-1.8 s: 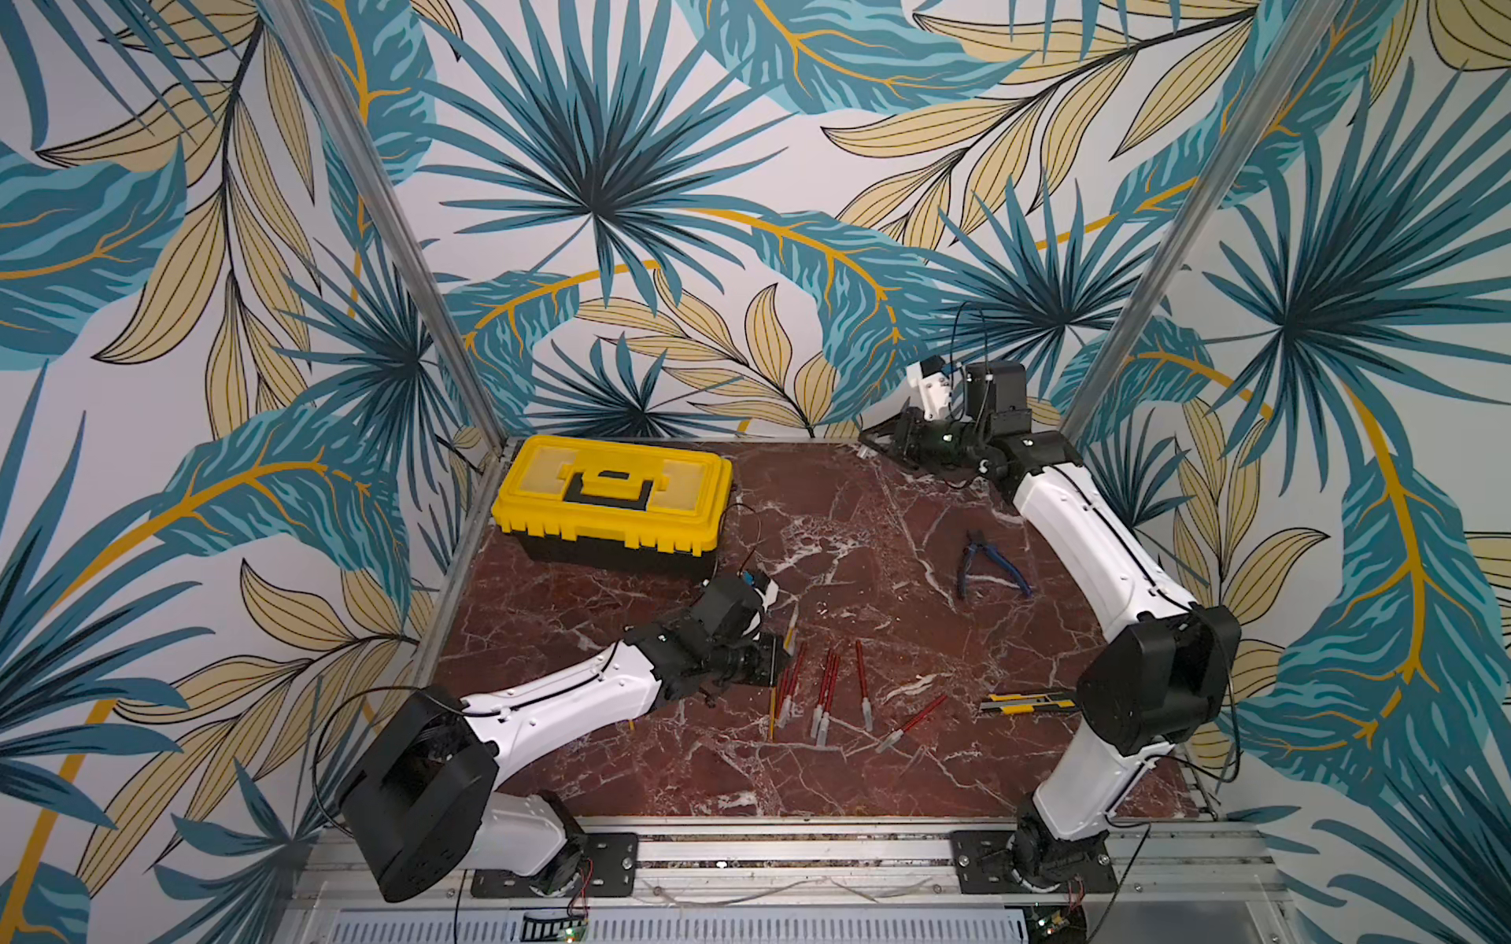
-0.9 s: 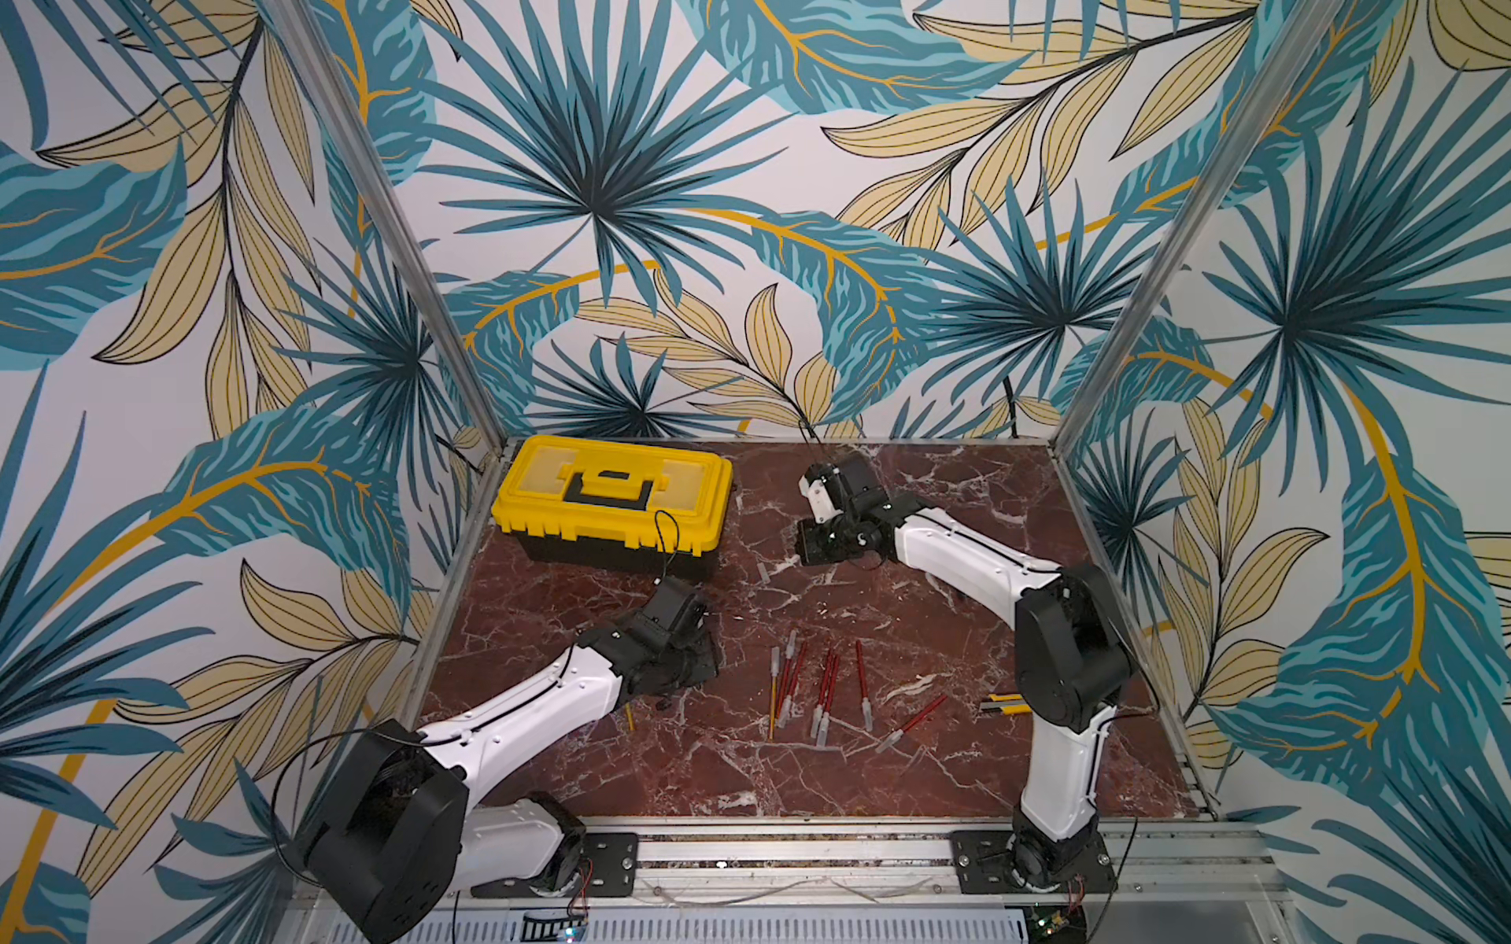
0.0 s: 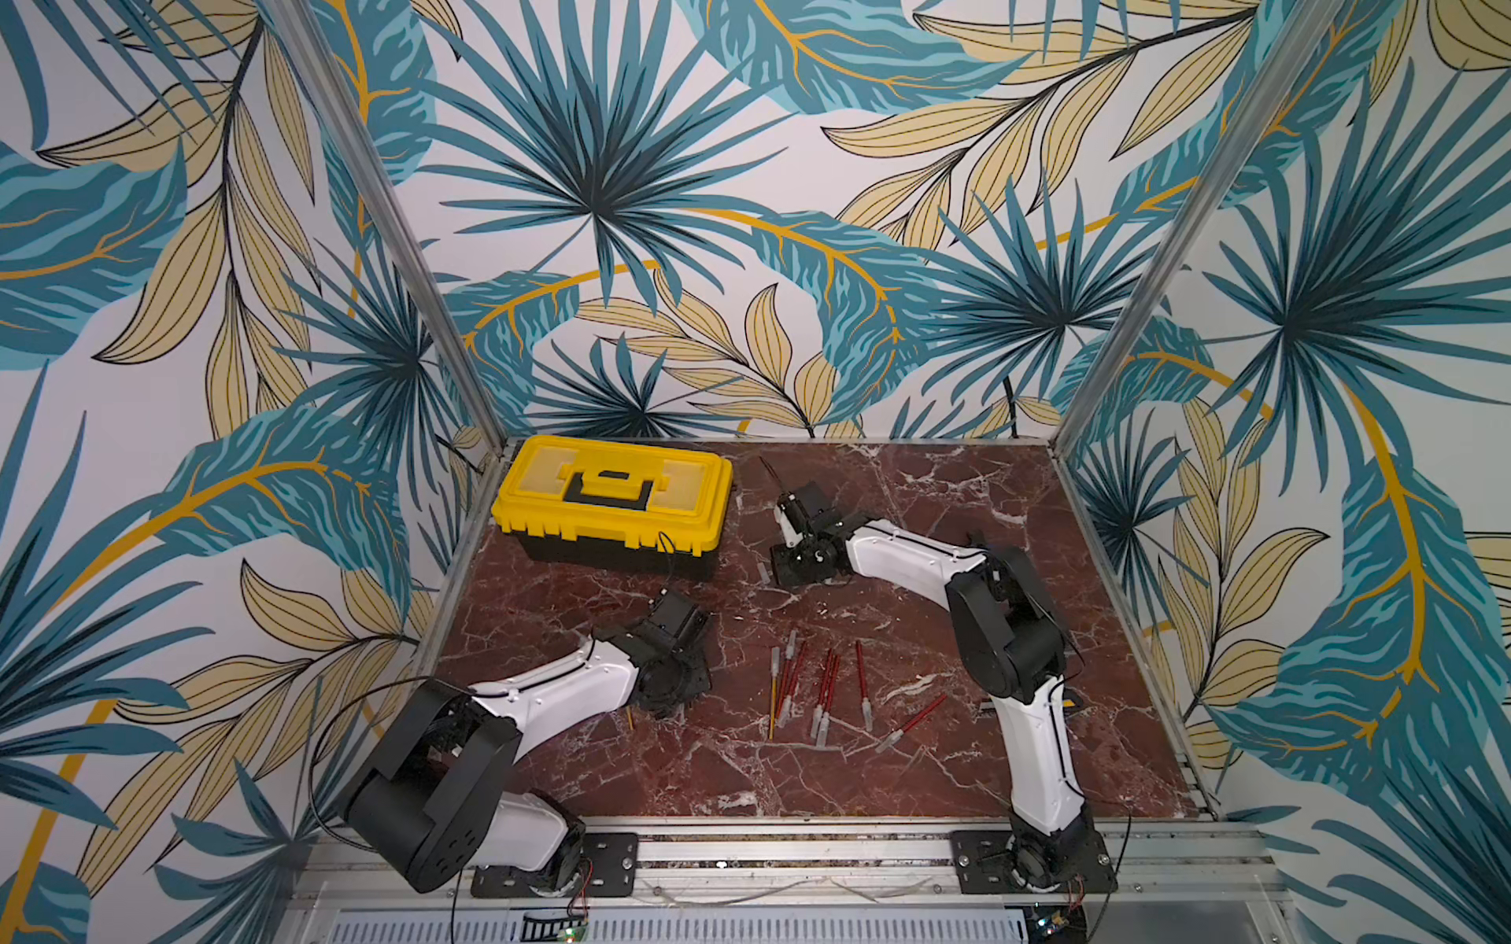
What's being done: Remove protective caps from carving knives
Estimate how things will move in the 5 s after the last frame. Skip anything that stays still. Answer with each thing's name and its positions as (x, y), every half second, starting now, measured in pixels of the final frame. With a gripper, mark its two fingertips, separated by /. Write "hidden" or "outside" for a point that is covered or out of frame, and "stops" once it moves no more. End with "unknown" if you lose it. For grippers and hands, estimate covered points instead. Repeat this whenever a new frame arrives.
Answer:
gold carving knife: (701, 675) (704, 675) (722, 672) (739, 674) (743, 677) (737, 677) (731, 677) (726, 677) (722, 677) (717, 680) (681, 689)
left gripper: (692, 696)/(704, 687) (673, 701)/(704, 682) (668, 699)/(702, 680) (664, 699)/(700, 678) (663, 699)/(699, 677) (663, 701)/(699, 682) (677, 701)/(713, 683) (698, 696)/(733, 679) (704, 689)/(739, 673) (700, 688)/(735, 673) (667, 696)/(702, 682)
right gripper: (772, 578)/(784, 585) (770, 573)/(786, 590) (770, 604)/(785, 620) (753, 640)/(767, 658) (734, 657)/(748, 676) (731, 658)/(745, 677) (754, 649)/(767, 669) (787, 639)/(799, 660) stops

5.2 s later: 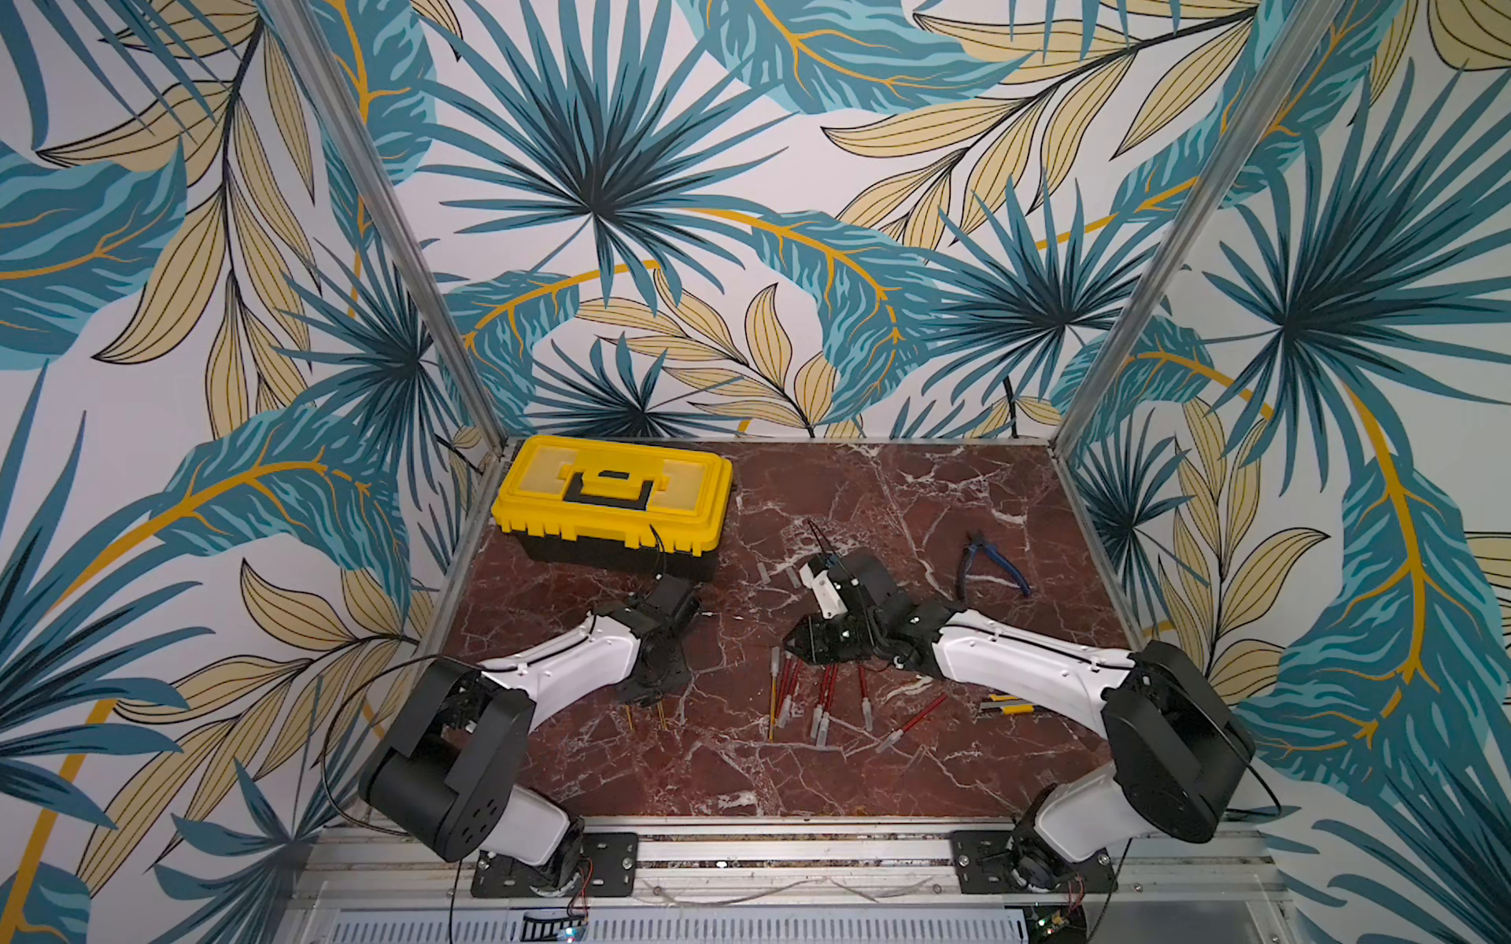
left gripper: (647, 701)/(682, 687) (633, 699)/(668, 687) (629, 697)/(667, 682) (614, 694)/(654, 671) (575, 702)/(615, 677) (659, 683)/(695, 665) (736, 693)/(769, 678) (755, 704)/(786, 695) stops
right gripper: (784, 637)/(796, 658) (781, 637)/(793, 658) (781, 645)/(793, 666) (781, 649)/(793, 671) (782, 652)/(794, 673) (789, 659)/(801, 681) (829, 638)/(839, 659) stops

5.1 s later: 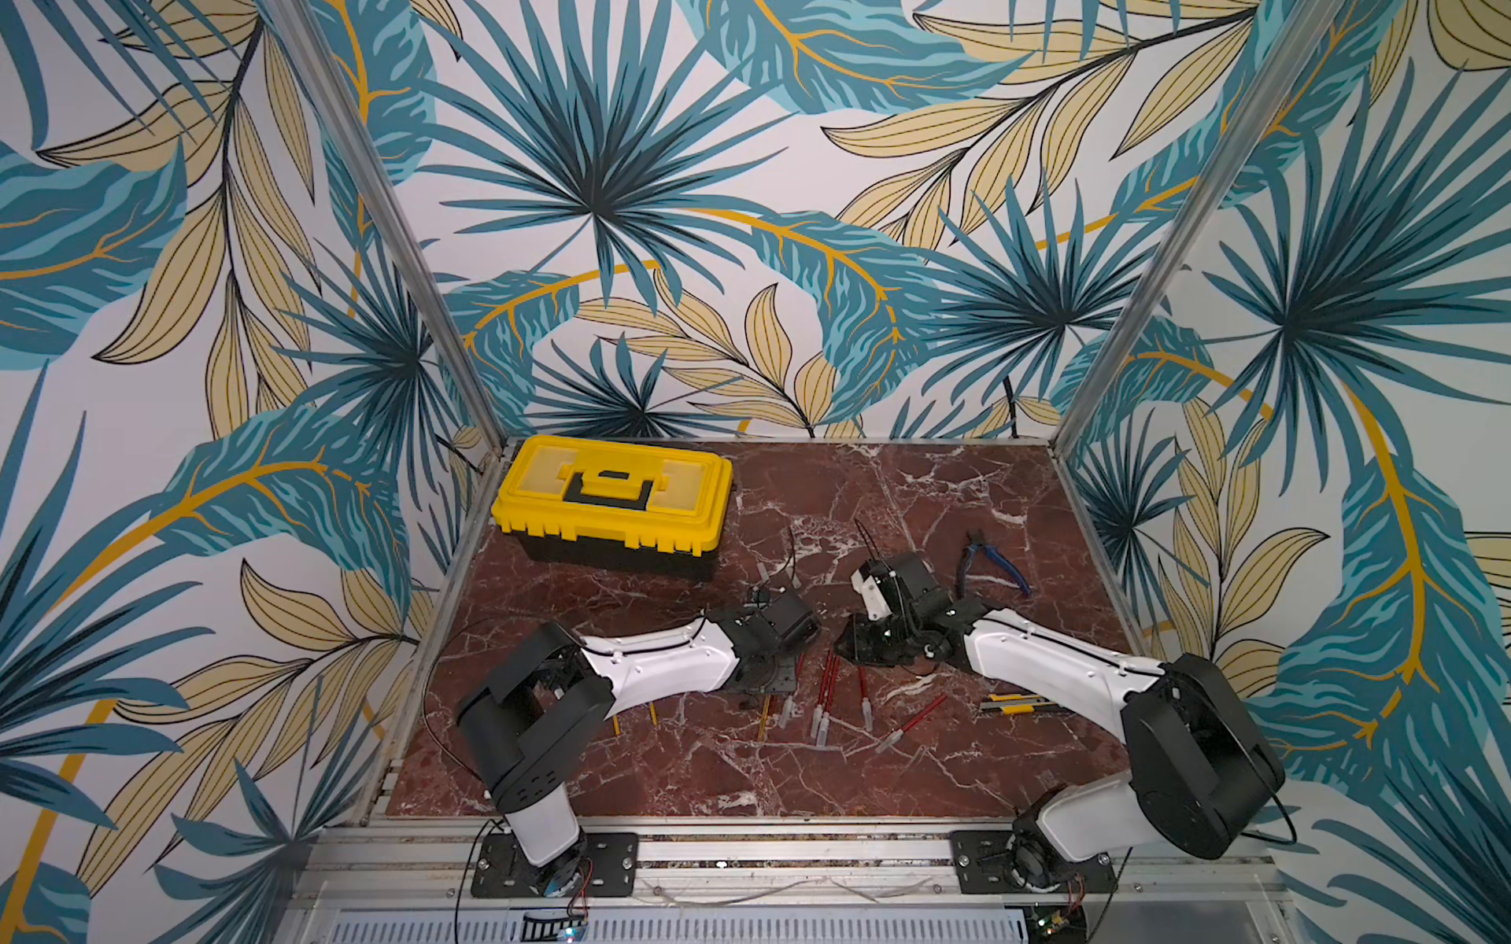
gold carving knife: (770, 691) (775, 684) (780, 676) (784, 669) (785, 664) (781, 658) (776, 653) (775, 652) (765, 659) (753, 668) (710, 663)
clear protective cap: hidden hidden hidden (793, 636) (792, 631) (789, 625) (785, 615) (782, 602) (795, 567) (812, 526) hidden
left gripper: (765, 696)/(774, 694) (772, 684)/(780, 680) (778, 673)/(786, 667) (784, 662)/(791, 655) (783, 657)/(790, 650) (779, 655)/(786, 648) (774, 654)/(781, 647) (772, 656)/(779, 649) (764, 661)/(771, 654) (753, 668)/(760, 661) (707, 665)/(717, 661)
right gripper: (833, 642)/(843, 661) (817, 628)/(826, 646) (800, 613)/(809, 632) (786, 602)/(795, 621) (786, 607)/(792, 621) (784, 611)/(789, 620) (781, 607)/(786, 614) (779, 597)/(784, 604) (793, 563)/(798, 570) (810, 524)/(815, 531) (816, 567)/(824, 574)

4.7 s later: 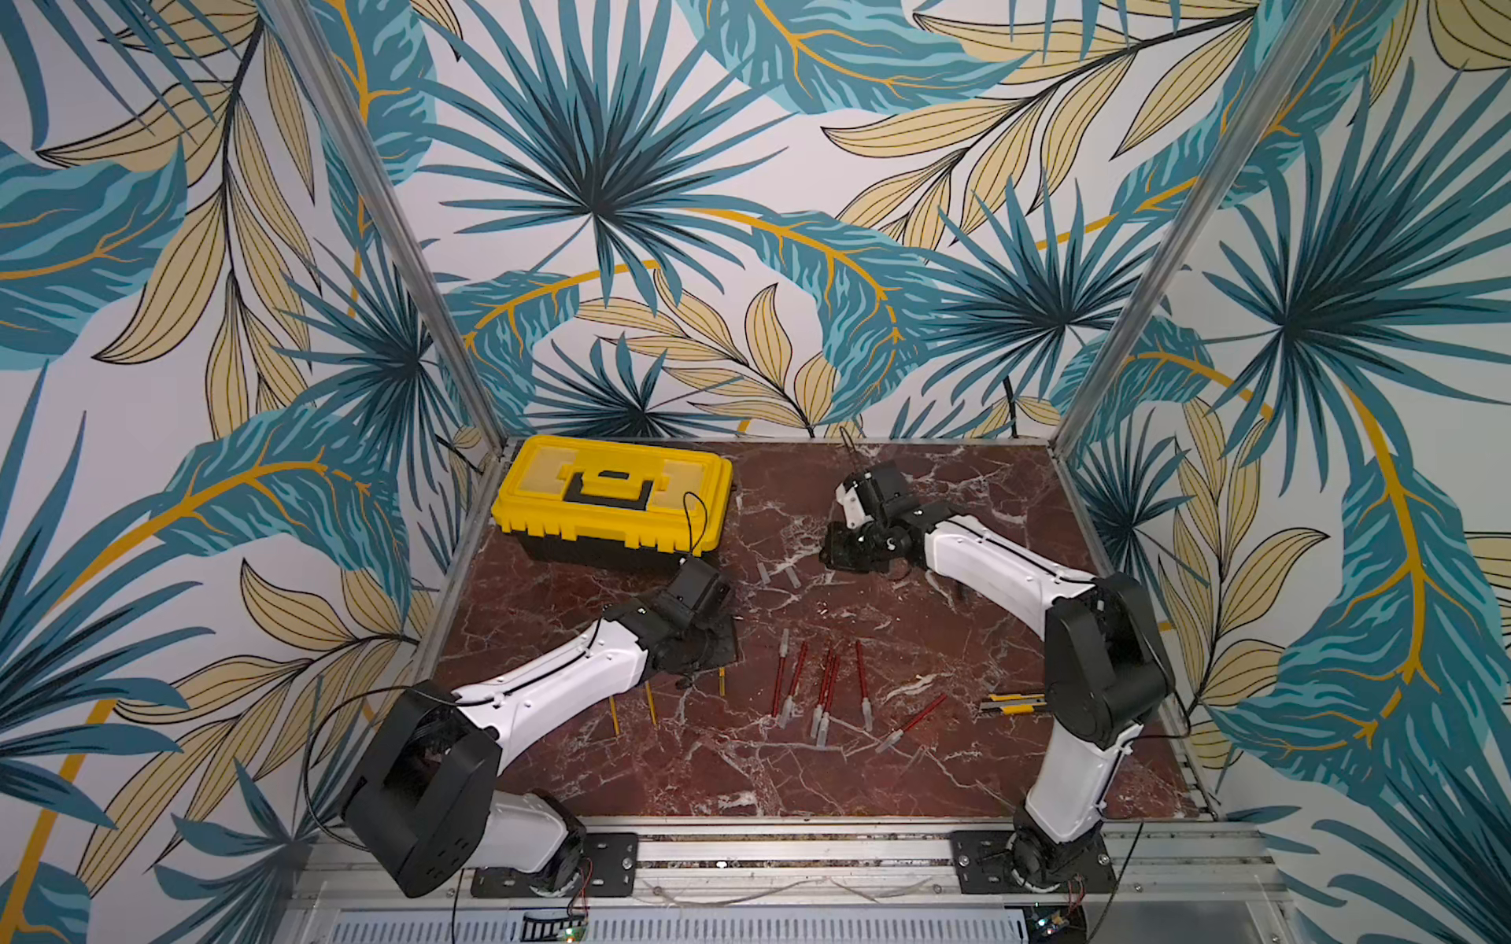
gold carving knife: (720, 658) (704, 666) (693, 672) (684, 680) stops
left gripper: (718, 661)/(727, 656) (700, 668)/(709, 663) (686, 674)/(699, 669) (671, 681)/(703, 670) (661, 691)/(696, 678) (659, 694)/(694, 680) (691, 677)/(726, 663) (761, 688)/(795, 675) (773, 686)/(797, 680) (774, 677)/(786, 673) (780, 663)/(791, 658)
right gripper: (822, 559)/(829, 566) (813, 573)/(821, 580) (804, 581)/(815, 588) (807, 579)/(822, 591) (817, 580)/(832, 596) (821, 582)/(835, 599) (825, 592)/(838, 611) (851, 615)/(861, 634) (857, 619)/(866, 638) (855, 618)/(864, 637) (839, 611)/(849, 629)

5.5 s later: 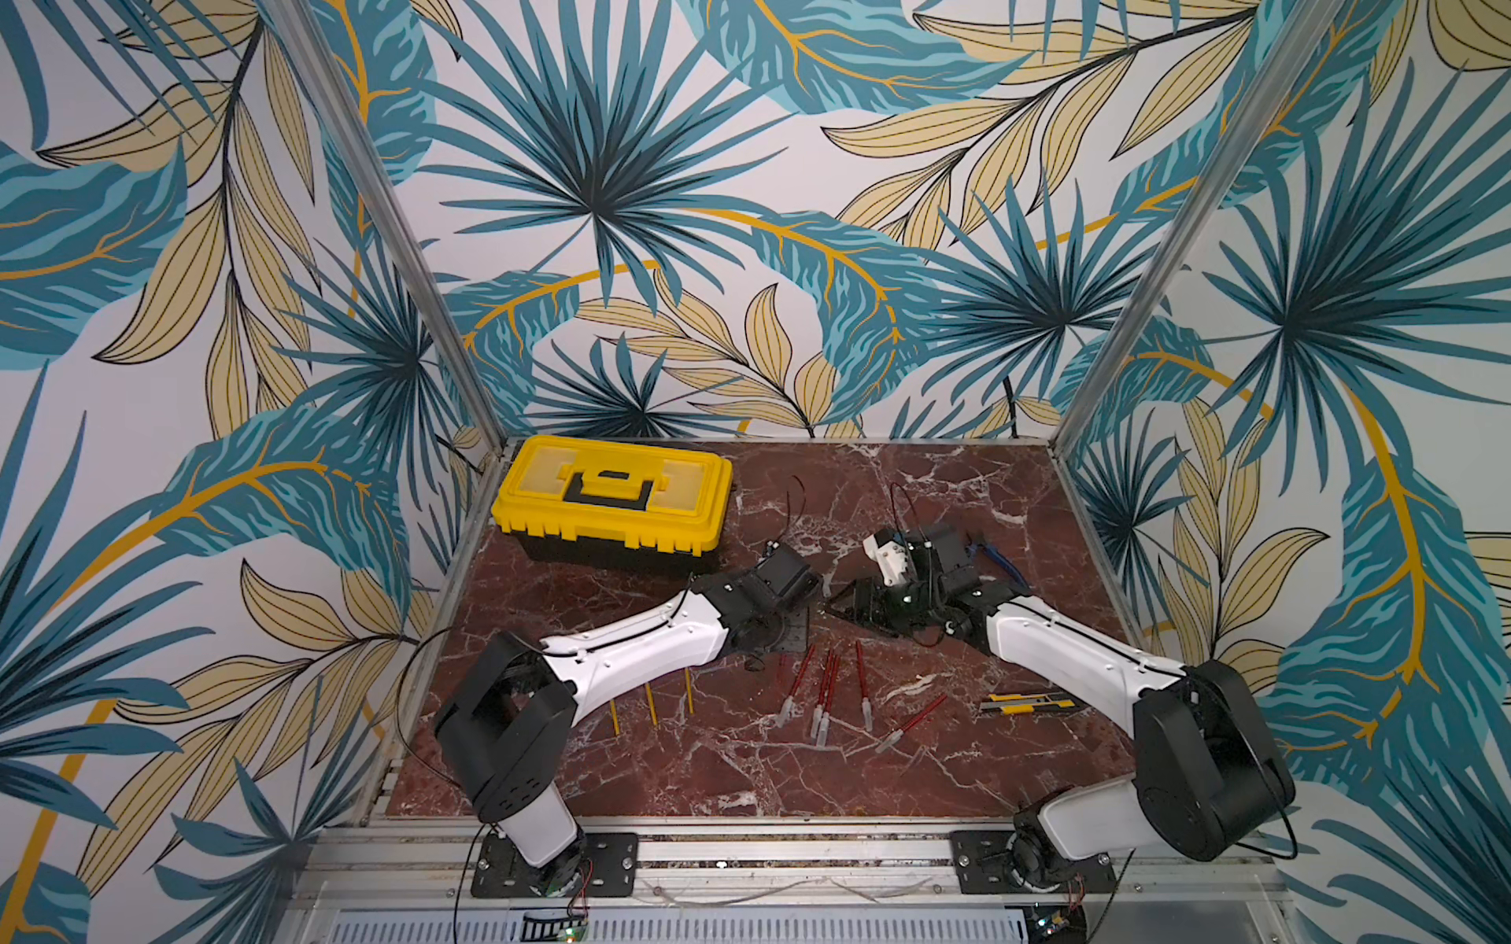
red carving knife: (791, 637) (793, 630) (793, 630) (782, 643) (766, 655) (727, 665) (717, 673) stops
left gripper: (786, 649)/(796, 644) (789, 640)/(798, 635) (789, 640)/(798, 635) (778, 650)/(788, 645) (764, 658)/(773, 654) (724, 661)/(734, 656) (713, 671)/(724, 666) (709, 674)/(723, 668) (702, 678)/(728, 670) stops
right gripper: (824, 604)/(833, 621) (810, 583)/(815, 597) (807, 585)/(812, 592) (814, 551)/(818, 558) (824, 528)/(829, 535) (850, 569)/(857, 576) (839, 581)/(849, 588) (833, 581)/(844, 589) (833, 582)/(849, 597) (842, 591)/(854, 610) (841, 617)/(853, 638)

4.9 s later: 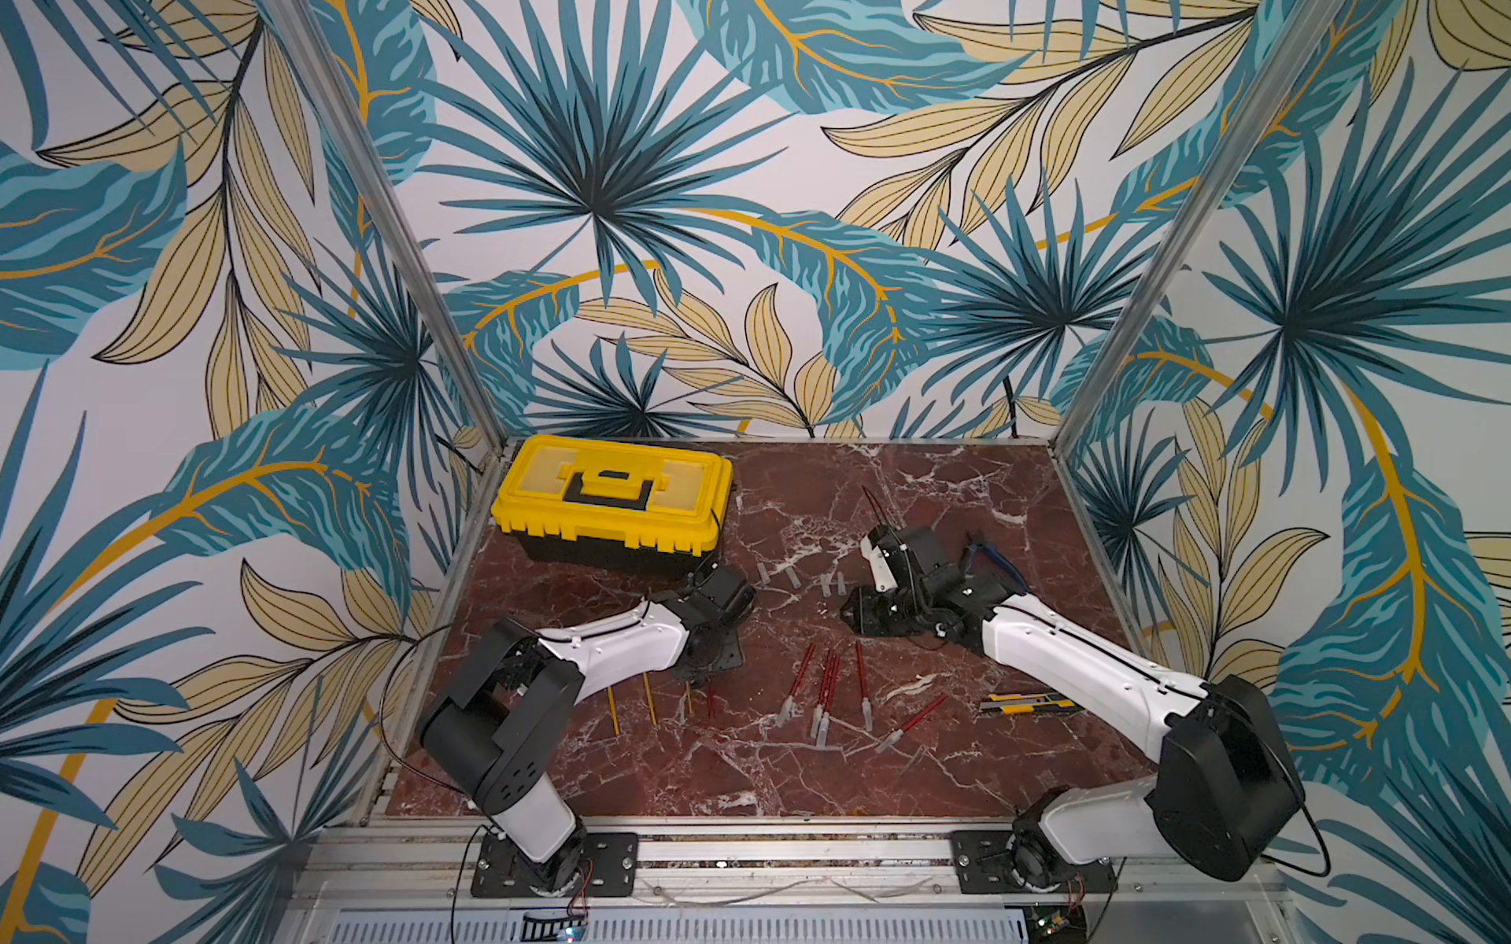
red carving knife: (798, 682) (798, 682) (798, 682) (798, 682) hidden hidden hidden (761, 667) stops
left gripper: (699, 677)/(734, 666) (709, 677)/(746, 663) (778, 710)/(811, 694) (774, 730)/(805, 716) (770, 743)/(791, 733) (755, 738)/(771, 730) (737, 729)/(748, 722) (733, 693)/(745, 686) (740, 664)/(755, 655) (741, 658)/(768, 644) (739, 658)/(770, 642)
right gripper: (841, 614)/(852, 635) (843, 633)/(855, 654) (840, 654)/(852, 674) (822, 649)/(836, 668) (790, 625)/(804, 644) (785, 625)/(799, 644) (786, 630)/(800, 649) (788, 633)/(801, 652) (788, 648)/(801, 667) (775, 674)/(790, 690) (758, 677)/(774, 691)

